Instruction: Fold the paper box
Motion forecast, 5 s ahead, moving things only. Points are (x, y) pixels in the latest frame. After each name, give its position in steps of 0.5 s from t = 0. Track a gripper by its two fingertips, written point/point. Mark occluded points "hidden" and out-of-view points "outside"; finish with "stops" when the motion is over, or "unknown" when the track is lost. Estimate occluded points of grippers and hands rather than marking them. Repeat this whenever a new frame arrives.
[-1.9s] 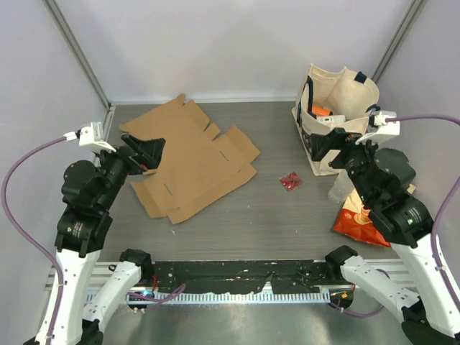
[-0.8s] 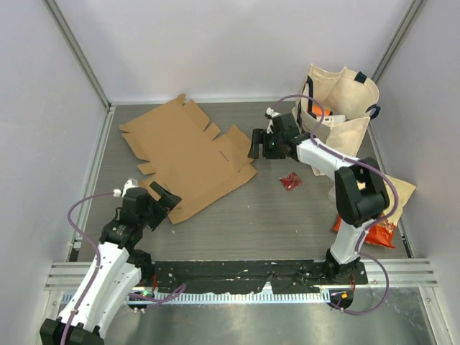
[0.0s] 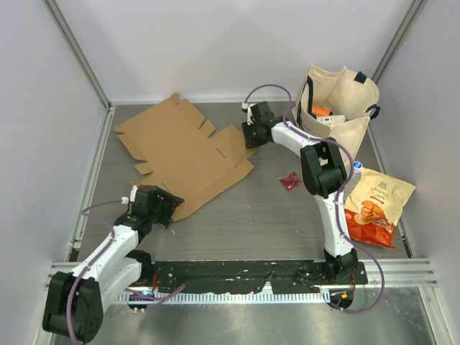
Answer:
brown cardboard box blank: (184, 158) (192, 158) (194, 157) (194, 157) (195, 158) (202, 159) (212, 161) (212, 161) (207, 158) (203, 157) (205, 155)
robot's left gripper: (174, 215)/(181, 200) (171, 205)/(179, 192) (160, 205)/(174, 188) (165, 209)/(172, 200) (155, 212)/(170, 195) (136, 198)/(150, 178) (150, 197)/(157, 186) (157, 195)/(162, 188) (148, 192)/(162, 177) (195, 220)/(206, 203) (210, 197)/(211, 193)
robot's right gripper: (246, 148)/(252, 146) (261, 161)/(261, 161) (270, 172)/(272, 172) (253, 154)/(266, 154) (258, 158)/(260, 158) (268, 163)/(268, 163) (276, 175)/(276, 175) (278, 175)/(279, 175) (266, 176)/(266, 176) (256, 163)/(256, 163) (258, 171)/(258, 171)

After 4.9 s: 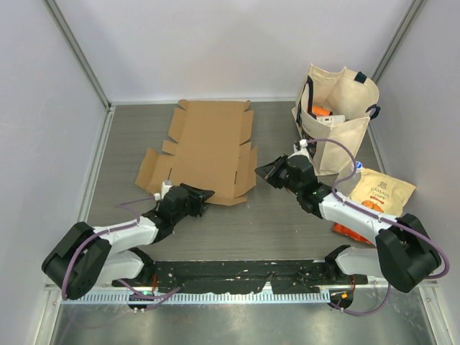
brown cardboard box blank: (205, 154) (204, 161) (204, 166) (204, 166) (205, 164) (192, 152) (186, 144) (194, 146) (199, 154) (201, 153) (196, 138)
robot's left gripper: (210, 199)/(212, 191) (189, 192)/(192, 190) (162, 199)/(181, 188) (179, 226)/(186, 209) (182, 210)/(183, 207) (173, 180)/(173, 179) (156, 168)/(157, 168) (151, 164)/(152, 164) (154, 167)/(154, 167) (139, 161)/(159, 167) (112, 156)/(145, 151)
robot's right gripper: (257, 170)/(257, 170) (259, 175)/(270, 174) (239, 155)/(254, 149) (244, 191)/(258, 193) (242, 187)/(255, 187) (236, 167)/(249, 163) (206, 128)/(218, 119) (204, 107)/(215, 89) (199, 99)/(206, 83) (205, 88)/(205, 88) (248, 88)/(248, 88)

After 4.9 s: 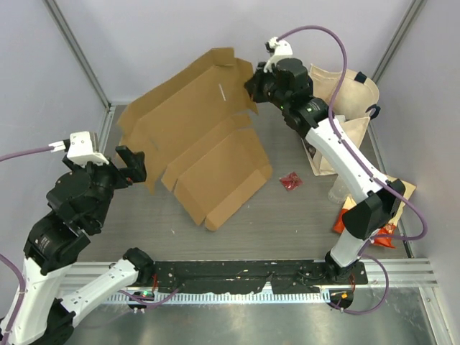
brown cardboard box blank: (195, 137) (204, 153) (212, 161) (216, 158) (215, 158) (215, 159) (216, 162) (219, 167) (223, 173) (229, 178) (233, 177)
robot's left gripper: (111, 155)/(145, 151) (160, 143)/(189, 140) (168, 106)/(183, 105) (147, 112)/(165, 107) (153, 111)/(168, 109) (164, 111)/(170, 110) (176, 114)/(176, 114) (180, 120)/(180, 120) (185, 126)/(186, 126) (186, 129)/(186, 129) (187, 130)/(187, 130)
robot's right gripper: (245, 84)/(246, 84) (258, 139)/(258, 139) (269, 130)/(269, 130) (272, 133)/(272, 133) (271, 134)/(271, 134) (270, 134)/(271, 134) (266, 136)/(272, 133) (251, 116)/(267, 102) (216, 122)/(222, 109) (211, 127)/(214, 118) (214, 122)/(219, 107)

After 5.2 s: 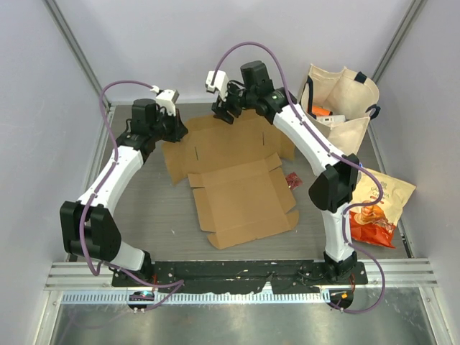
robot's left gripper: (187, 130)/(187, 130) (188, 131)/(188, 131) (173, 131)/(188, 131) (171, 171)/(184, 167) (176, 172)/(191, 167) (193, 166)/(204, 165) (195, 171)/(208, 169) (171, 144)/(192, 140) (181, 124)/(191, 123) (175, 145)/(194, 139) (151, 165)/(167, 154)
robot's right gripper: (213, 117)/(218, 101) (212, 126)/(214, 117) (214, 125)/(214, 124) (218, 121)/(218, 121) (218, 121)/(218, 121) (218, 122)/(218, 121) (218, 126)/(218, 125) (218, 126)/(218, 126) (217, 128)/(217, 127) stops

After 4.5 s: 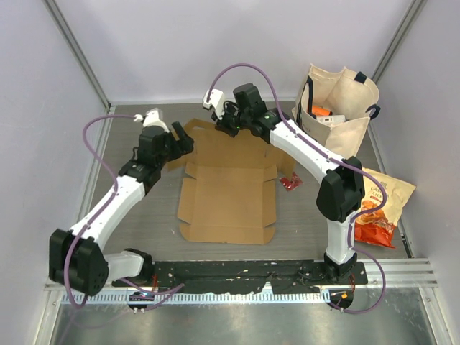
brown cardboard box blank: (229, 180) (229, 181) (229, 181) (219, 196) (224, 182) (228, 169) (228, 168) (227, 169) (228, 171) (230, 178) (231, 181)
robot's left gripper: (173, 146)/(191, 139) (151, 165)/(168, 154) (165, 149)/(168, 148) (173, 148)/(173, 148) (179, 150)/(179, 150) (181, 155)/(185, 154) (164, 139)/(178, 133) (182, 130)/(182, 130) (186, 138)/(187, 138) (195, 153)/(195, 153) (194, 158)/(194, 158)
robot's right gripper: (216, 128)/(216, 128) (215, 129)/(215, 129) (216, 130)/(216, 130) (219, 133)/(219, 133) (220, 122)/(220, 122) (220, 121)/(220, 120) (220, 120)/(220, 120) (219, 120)/(219, 120) (221, 117)/(222, 117) (223, 127)/(223, 127) (225, 137)/(228, 129)

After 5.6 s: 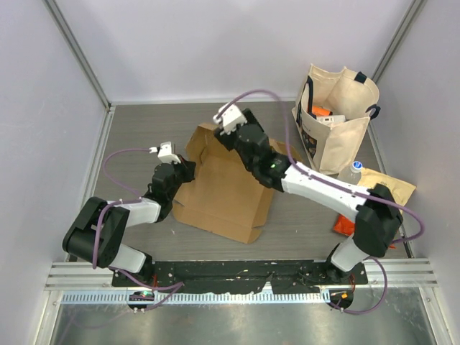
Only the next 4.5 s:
brown cardboard box blank: (230, 183) (230, 183) (229, 183) (231, 181) (234, 178) (237, 176) (238, 176) (238, 176) stops
robot's left gripper: (194, 162)/(194, 162) (194, 162)/(194, 162) (192, 164)/(193, 164) (192, 165)/(192, 165) (191, 165)/(192, 165) (188, 167)/(196, 166) (164, 166)/(175, 160) (177, 158)/(192, 156) (187, 151)/(202, 152) (193, 148)/(205, 149)
robot's right gripper: (228, 129)/(246, 117) (219, 114)/(231, 129) (224, 127)/(227, 139) (228, 129)/(229, 140) (229, 131)/(229, 131) (232, 134)/(232, 135) stops

